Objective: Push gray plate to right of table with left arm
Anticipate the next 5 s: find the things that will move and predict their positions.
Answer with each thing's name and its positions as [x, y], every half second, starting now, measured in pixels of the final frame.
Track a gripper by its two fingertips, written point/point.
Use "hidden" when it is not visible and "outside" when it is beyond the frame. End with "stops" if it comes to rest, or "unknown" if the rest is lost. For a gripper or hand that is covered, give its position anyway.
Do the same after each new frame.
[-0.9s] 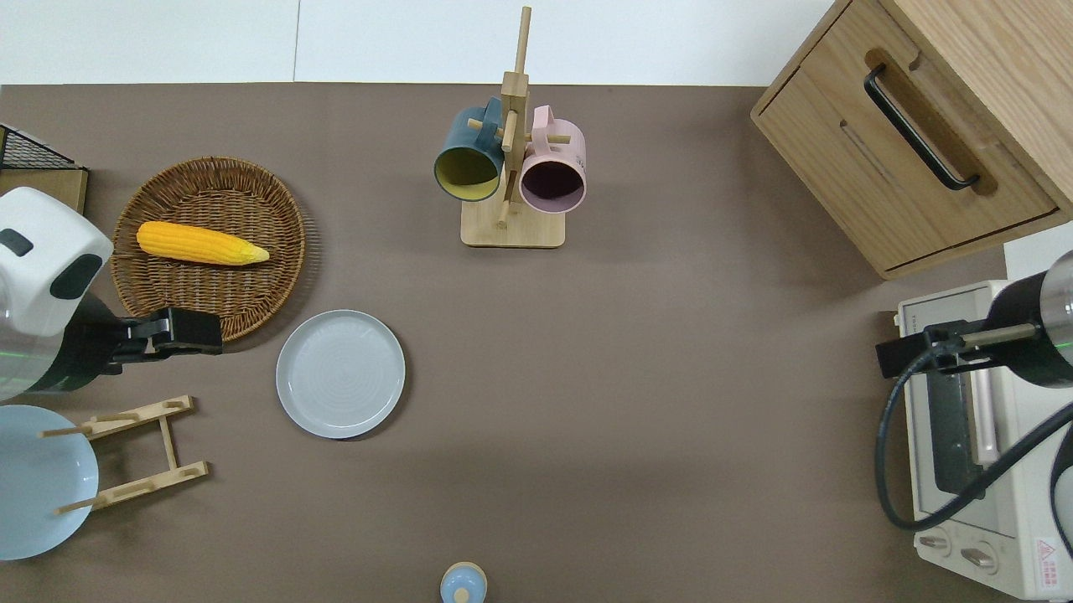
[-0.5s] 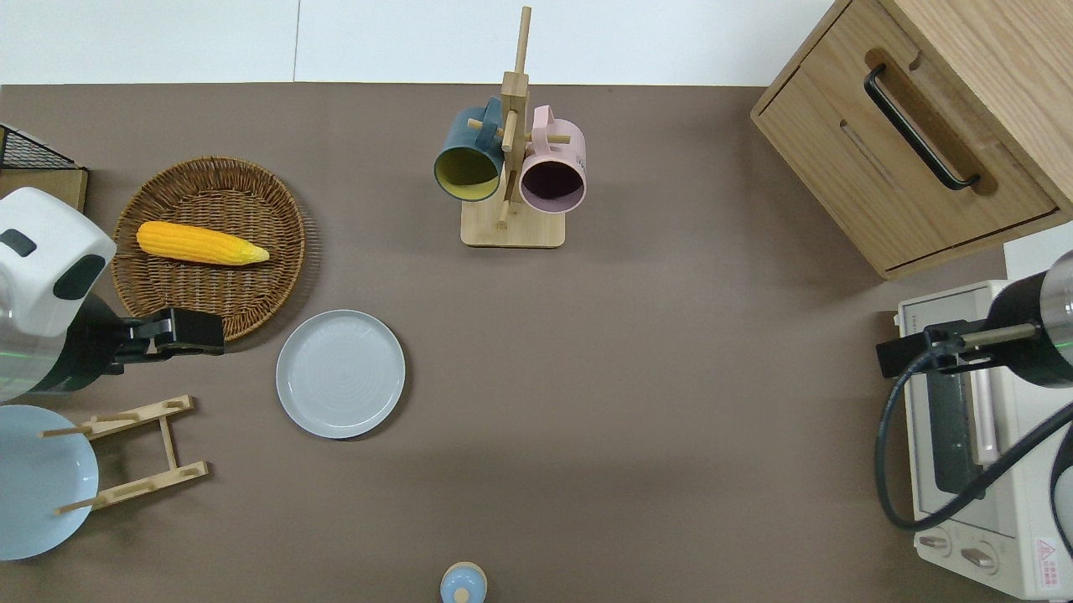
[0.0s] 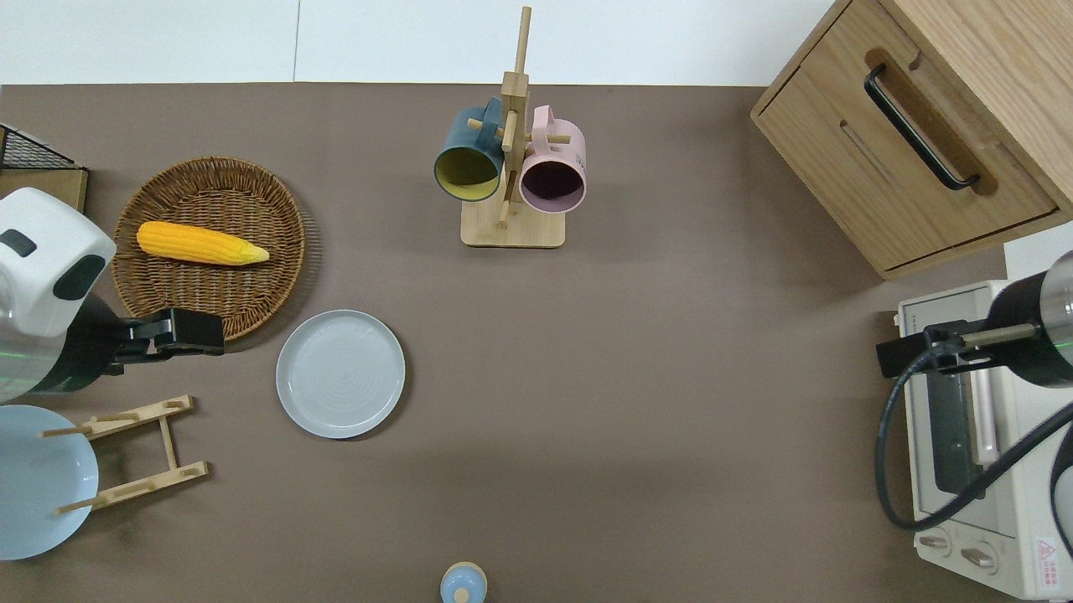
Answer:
gray plate: [340, 373] [340, 373] [340, 373] [340, 373] [340, 373] [340, 373] [340, 373] [348, 370] [359, 368] [403, 374] [458, 377]
robot's left gripper: [216, 346]/[122, 365] [218, 350]/[125, 369] [247, 372]/[168, 388] [261, 387]/[190, 402] [283, 393]/[218, 407] [304, 383]/[256, 397] [301, 385]/[270, 395] [294, 386]/[291, 386] [303, 384]/[301, 385] [348, 387]/[346, 388] [399, 392]/[397, 393]

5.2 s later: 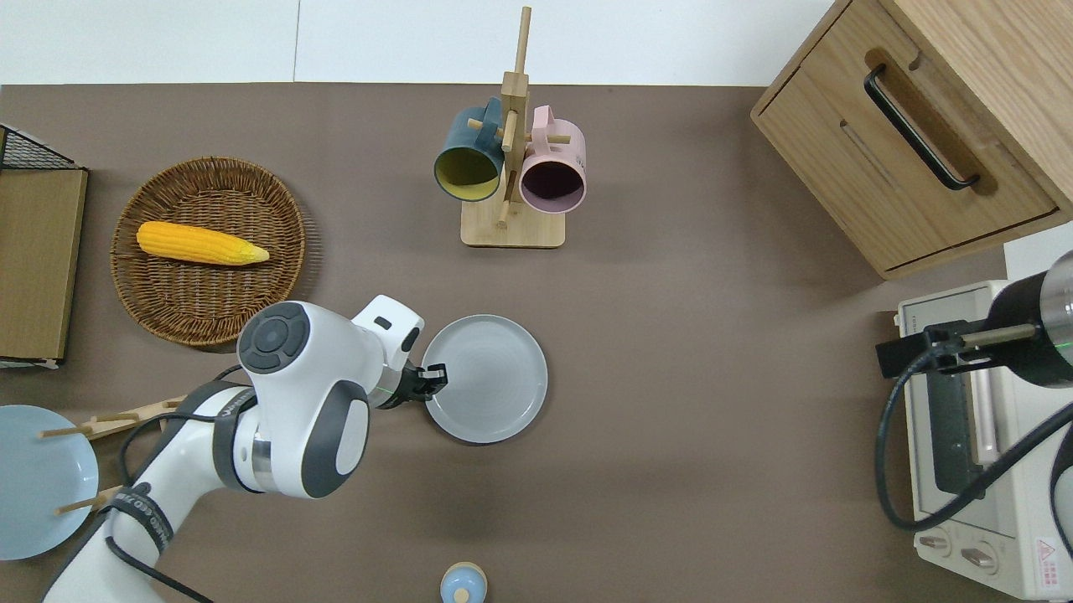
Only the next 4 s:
gray plate: [483, 379] [550, 385] [593, 390] [624, 392] [652, 392] stops
robot's left gripper: [428, 394]/[426, 394] [497, 403]/[495, 404] [537, 409]/[534, 409] [568, 410]/[566, 411] [598, 409]/[593, 411] [627, 415]/[583, 428] [549, 406]/[486, 420] [366, 369]/[293, 377] [241, 363]/[158, 371]

